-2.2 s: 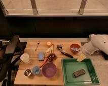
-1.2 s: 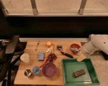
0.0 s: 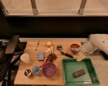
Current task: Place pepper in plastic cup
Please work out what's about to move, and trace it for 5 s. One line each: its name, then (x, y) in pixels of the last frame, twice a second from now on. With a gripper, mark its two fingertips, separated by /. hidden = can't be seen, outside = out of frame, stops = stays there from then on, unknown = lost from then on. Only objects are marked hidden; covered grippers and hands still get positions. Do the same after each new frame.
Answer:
robot's right gripper: (78, 60)/(78, 50) (69, 60)/(66, 50) (58, 63)/(53, 52) (58, 63)/(53, 52) (54, 61)/(48, 51) (47, 59)/(38, 51) (44, 59)/(35, 53) (45, 59)/(35, 54) (45, 61)/(36, 55) (46, 63)/(37, 58) (45, 64)/(36, 59)

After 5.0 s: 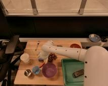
red chili pepper: (44, 63) (42, 63) (40, 62) (41, 60) (41, 57) (37, 60) (32, 64) (31, 65) (34, 68) (35, 71) (34, 72)
blue sponge: (41, 57) (39, 57) (37, 56) stops
robot's right gripper: (45, 64)/(36, 59) (44, 64)/(37, 60) (41, 63)/(40, 62) (41, 61)/(41, 60) (43, 56)/(42, 55) (38, 60)/(37, 59) (32, 65)/(31, 64) (32, 65)/(31, 64) (33, 68)/(33, 67) (36, 71)/(36, 71) (36, 71)/(35, 71)

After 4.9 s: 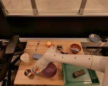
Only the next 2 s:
red chili pepper: (34, 72) (33, 72) (32, 73) stops
robot's right gripper: (36, 71)/(35, 71) (34, 72)/(34, 71) (36, 75)/(29, 70) (37, 76)/(29, 69) (38, 75)/(29, 69)

